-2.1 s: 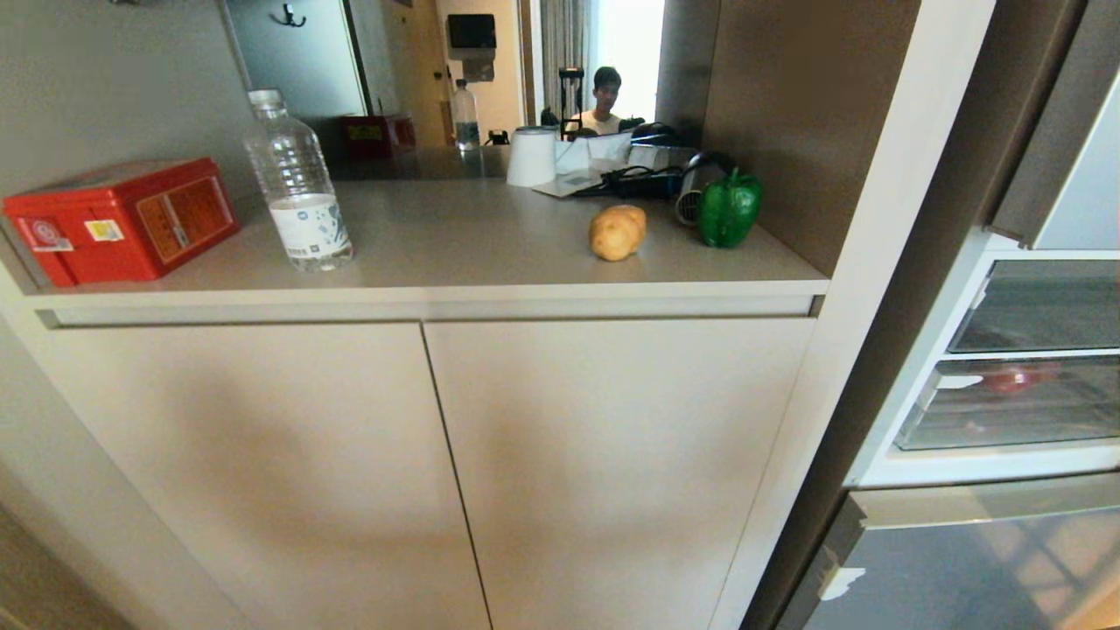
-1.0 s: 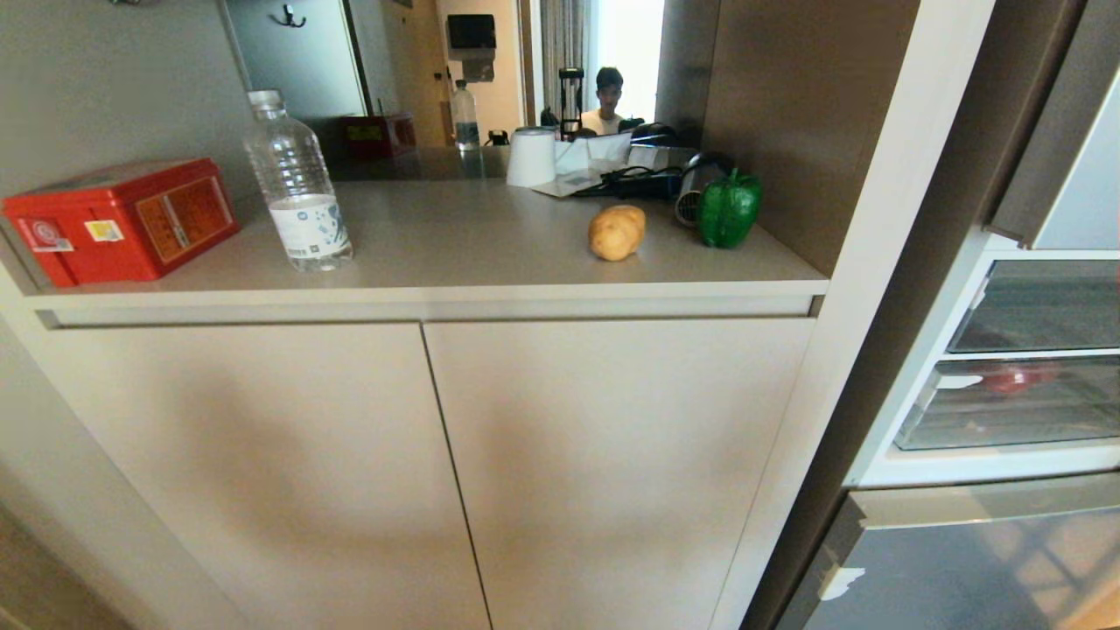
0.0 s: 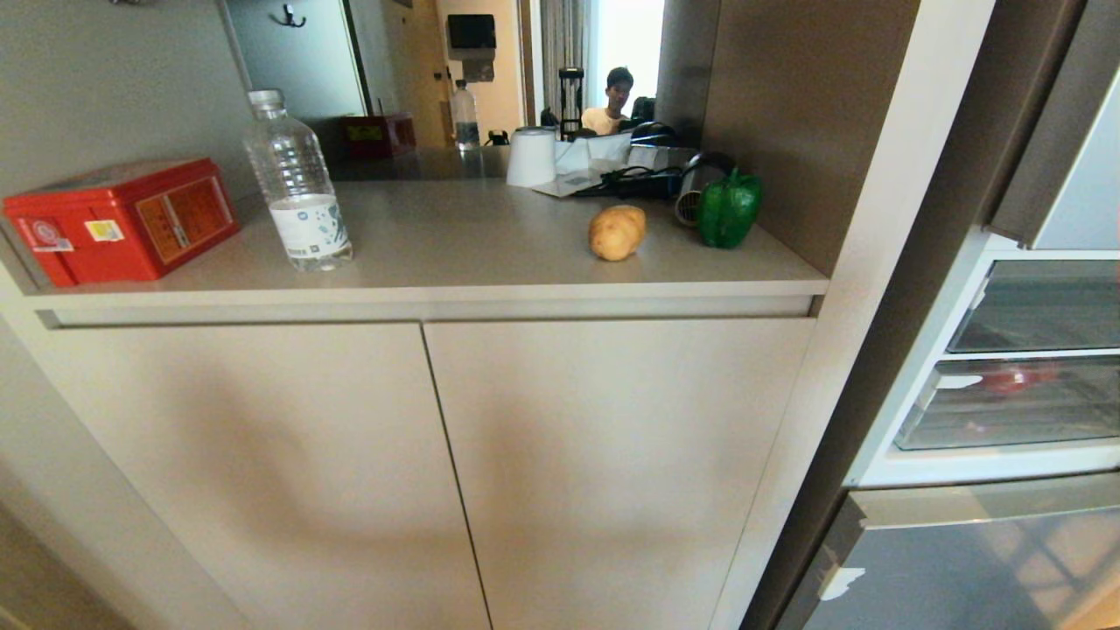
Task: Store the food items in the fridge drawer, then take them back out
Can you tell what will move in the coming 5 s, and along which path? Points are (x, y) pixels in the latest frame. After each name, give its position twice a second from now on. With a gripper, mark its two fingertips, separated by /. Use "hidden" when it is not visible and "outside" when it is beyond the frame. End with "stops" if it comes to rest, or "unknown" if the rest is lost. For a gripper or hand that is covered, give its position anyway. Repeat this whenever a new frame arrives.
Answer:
robot's right gripper: outside (1049, 384)/(1052, 384) (1030, 401)/(1033, 402) (999, 434)/(1001, 435) (984, 421)/(987, 422) (974, 411)/(976, 411) (977, 406)/(979, 406) (962, 412)/(964, 412) (948, 407)/(950, 406) (941, 414)/(949, 413) (923, 414)/(967, 409)

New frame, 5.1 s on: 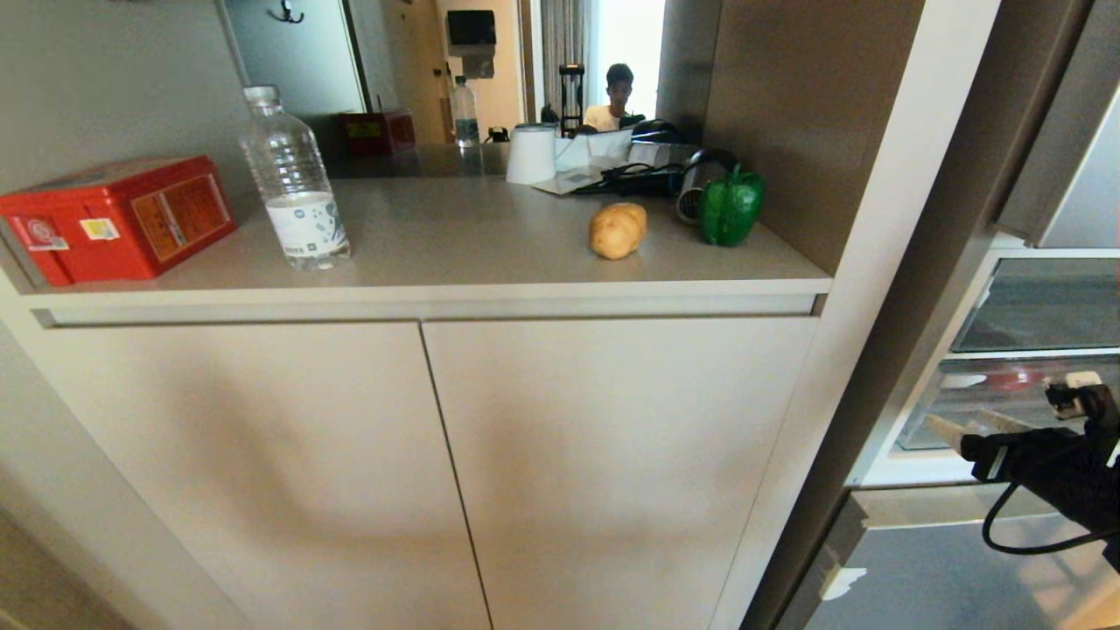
robot's right gripper: (924, 411)/(975, 406) (923, 401)/(988, 396) (923, 392)/(992, 387) (923, 392)/(993, 387) (922, 394)/(993, 389) (939, 409)/(1016, 406) (936, 402)/(1011, 398) (922, 396)/(992, 392) (904, 393)/(972, 388) (905, 385)/(975, 380) (906, 383)/(976, 378)

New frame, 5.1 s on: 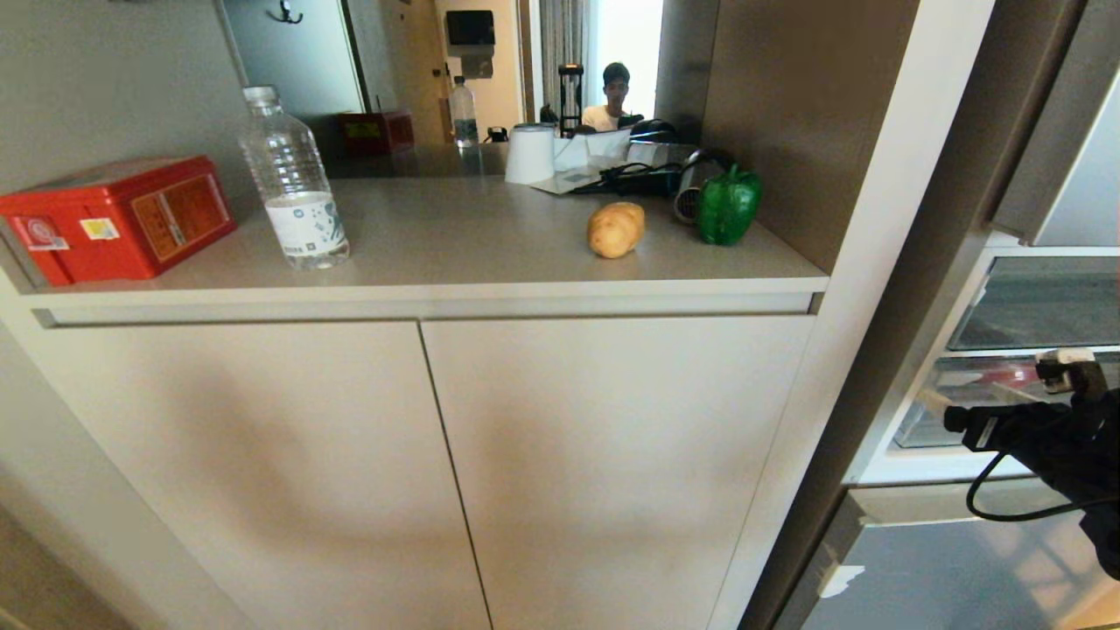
robot's right gripper: (906, 383)/(976, 378) (903, 388)/(973, 383) (901, 386)/(970, 382) (899, 387)/(968, 382) (900, 385)/(968, 381) (899, 386)/(967, 381) (898, 387)/(966, 382) (919, 386)/(944, 385) (927, 385)/(930, 385) (929, 385)/(932, 384) (932, 396)/(935, 396)

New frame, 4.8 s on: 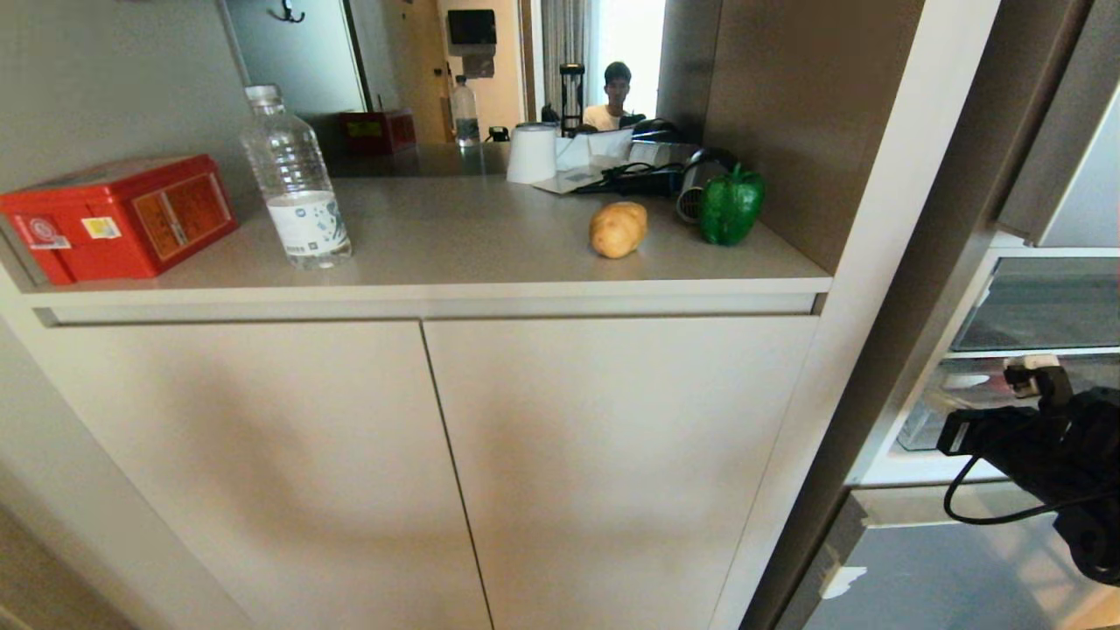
robot's right gripper: (930, 389)/(933, 389) (934, 406)/(937, 406) (938, 421)/(941, 421) (938, 425)/(956, 425) (949, 434)/(1006, 434) (1046, 390)/(1048, 390) (1046, 368)/(1049, 369) (1042, 361)/(1044, 361) (1023, 360)/(1025, 360) (1009, 368)/(1011, 368) (1020, 380)/(1022, 381)

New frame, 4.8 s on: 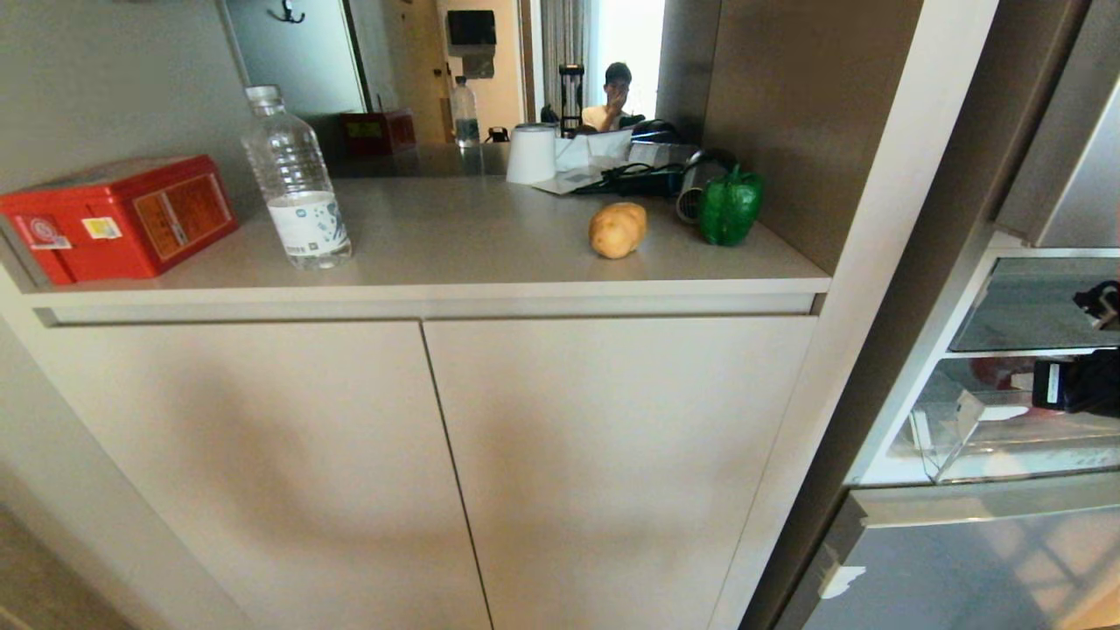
clear plastic fridge drawer: (1029, 422) (1031, 427) (1032, 433) (1035, 440) (1037, 447) (1039, 453) (1039, 453) (1039, 453) (1039, 453) (1042, 458) (1045, 464)
robot's right gripper: (1014, 376)/(1016, 377) (1027, 388)/(1029, 388) (1044, 400)/(1046, 400) (1059, 418)/(1062, 418) (1067, 436)/(1069, 436) (1087, 440)/(1089, 440) (1105, 430)/(1108, 430) (1096, 406)/(1099, 406) (1105, 423)/(1107, 423) outside outside

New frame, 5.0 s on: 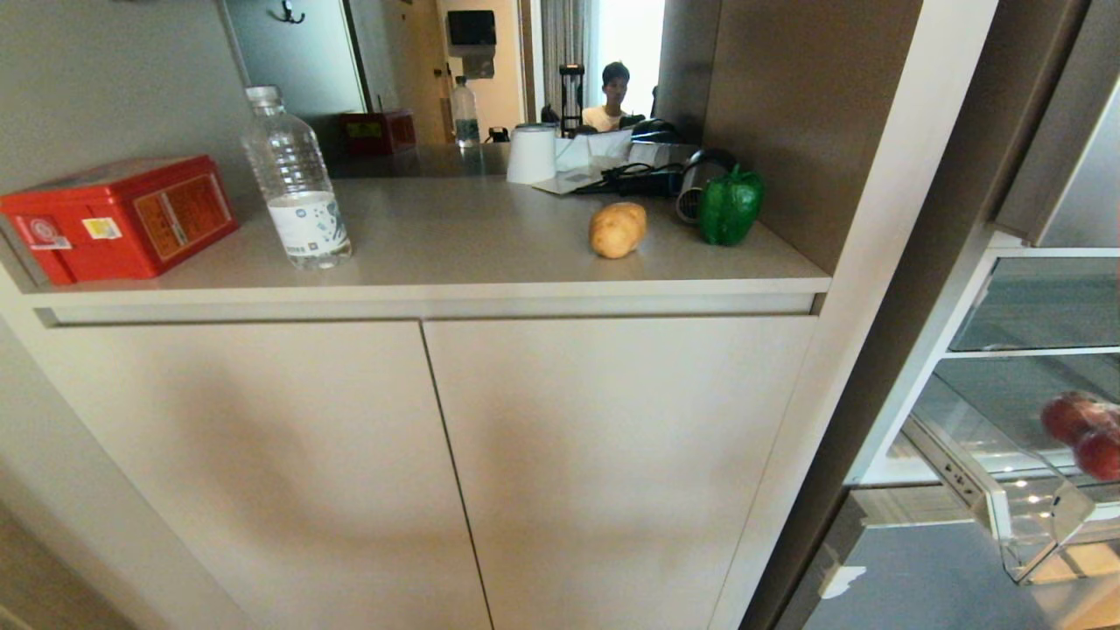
robot's right gripper: outside outside outside (1090, 413)/(1092, 413) (936, 391)/(938, 391) (792, 267)/(823, 262) (707, 209)/(769, 206) (636, 177)/(708, 174) (605, 170)/(679, 162) (596, 193)/(668, 180) (593, 208)/(663, 194)

